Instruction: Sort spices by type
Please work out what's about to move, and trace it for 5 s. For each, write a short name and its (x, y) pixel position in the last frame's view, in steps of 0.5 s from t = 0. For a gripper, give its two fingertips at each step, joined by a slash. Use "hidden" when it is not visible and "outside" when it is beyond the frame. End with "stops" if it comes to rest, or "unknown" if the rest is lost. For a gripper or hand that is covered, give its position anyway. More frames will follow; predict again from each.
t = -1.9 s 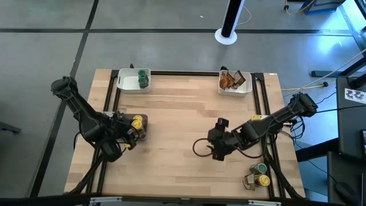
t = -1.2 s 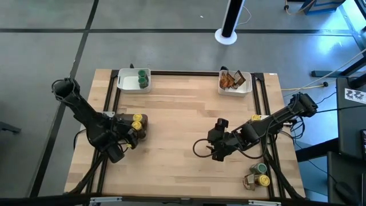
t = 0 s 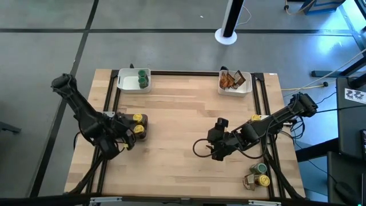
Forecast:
green-lidded spice jar: hidden hidden hidden (242, 130) (242, 130) (242, 130) (242, 130) (233, 129) (223, 128) (213, 127) (204, 122)
robot's left gripper: (138, 122)/(143, 131) (150, 120)/(154, 131) (167, 131)/(168, 143) (171, 130)/(171, 142) (171, 129)/(171, 141) (171, 129)/(171, 141) (171, 129)/(171, 141) (171, 129)/(171, 141) (171, 127)/(172, 138) stops
robot's right gripper: (207, 145)/(209, 131) (208, 146)/(210, 132) (229, 133)/(235, 121) (241, 134)/(248, 123) (247, 139)/(257, 131) (245, 140)/(256, 132) (243, 141)/(251, 133) (241, 142)/(245, 136) (227, 138)/(231, 131) (216, 130)/(219, 123) (204, 123)/(206, 115)

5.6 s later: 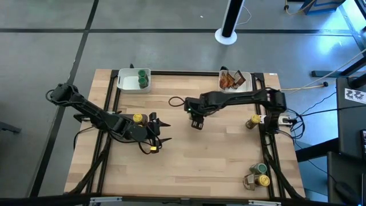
green-lidded spice jar: (193, 115) hidden (193, 118) (193, 118) (193, 118) (193, 118) (193, 119) (192, 114) (170, 93) (146, 74) (138, 67)
robot's left gripper: (171, 126)/(172, 137) (171, 126)/(172, 137) (171, 126)/(172, 137) (179, 126)/(179, 137) (189, 113)/(189, 123) (196, 112)/(196, 121) (197, 115)/(197, 122) (195, 110)/(195, 116) (173, 86)/(176, 94) (144, 65)/(149, 71) (134, 58)/(141, 62)
robot's right gripper: (196, 118)/(198, 111) (195, 122)/(197, 114) (200, 122)/(203, 113) (209, 129)/(211, 119) (204, 141)/(206, 132) (204, 140)/(206, 131) (204, 139)/(206, 130) (204, 138)/(206, 129) stops

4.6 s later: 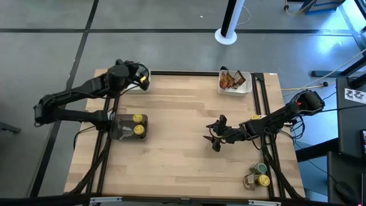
green-lidded spice jar: (141, 70) (137, 67) (133, 69) (132, 72) (133, 74) (134, 76) stops
robot's left gripper: (140, 63)/(146, 68) (134, 59)/(141, 62) (128, 65)/(135, 66) (127, 70)/(134, 70) (131, 74)/(138, 74) (130, 72)/(137, 73) (130, 73)/(137, 74) (131, 74)/(138, 75) (131, 74)/(138, 76) (130, 73)/(140, 75) (128, 66)/(138, 71)

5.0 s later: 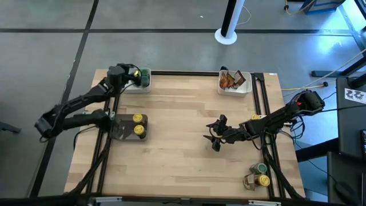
robot's left gripper: (128, 66)/(138, 70) (144, 75)/(151, 83) (157, 97)/(159, 108) (160, 105)/(161, 116) stops
robot's right gripper: (203, 135)/(207, 126) (203, 136)/(206, 127) (207, 134)/(209, 124) (225, 118)/(231, 108) (241, 111)/(249, 104) (248, 116)/(255, 109) (254, 121)/(261, 113) (254, 124)/(260, 116) (251, 127)/(257, 119) stops

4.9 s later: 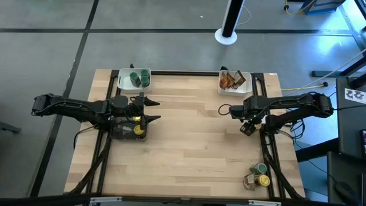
yellow-lidded spice jar: (254, 126) (246, 126) (237, 131) (237, 132) (237, 132) (237, 132) hidden hidden (233, 133) (214, 135) (200, 134)
robot's left gripper: (160, 105)/(161, 116) (160, 105)/(161, 116) (160, 105)/(161, 116) (160, 105)/(161, 116) (160, 105)/(161, 116) (160, 105)/(161, 116) (160, 105)/(161, 116) (160, 104)/(161, 116) (160, 104)/(161, 116) (162, 107)/(163, 119) (168, 111)/(169, 123)
robot's right gripper: (252, 128)/(257, 121) (244, 127)/(248, 120) (232, 125)/(237, 120) (231, 124)/(234, 120) (224, 119)/(232, 109) (235, 129)/(243, 118) (236, 135)/(244, 123) (235, 138)/(243, 127) (233, 136)/(237, 130) (213, 137)/(216, 131) (200, 138)/(202, 131)

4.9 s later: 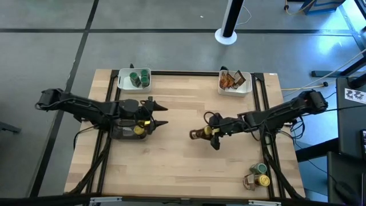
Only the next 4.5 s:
yellow-lidded spice jar: (201, 133) (194, 134) (191, 133) (191, 133) (189, 131) (186, 131) (183, 135) (180, 137) stops
robot's left gripper: (168, 110)/(168, 122) (176, 120)/(176, 129) (180, 126)/(179, 130) (182, 129)/(181, 132) (182, 129)/(181, 132) (181, 129)/(181, 132) (173, 128)/(172, 131) (173, 126)/(173, 129) (175, 123)/(174, 129) (178, 125)/(177, 136)
robot's right gripper: (201, 137)/(203, 130) (193, 137)/(194, 130) (192, 136)/(193, 128) (191, 135)/(192, 127) (187, 133)/(188, 126) (183, 133)/(185, 126) (182, 138)/(184, 131) (177, 140)/(179, 133) (177, 140)/(179, 130) (187, 145)/(189, 131)

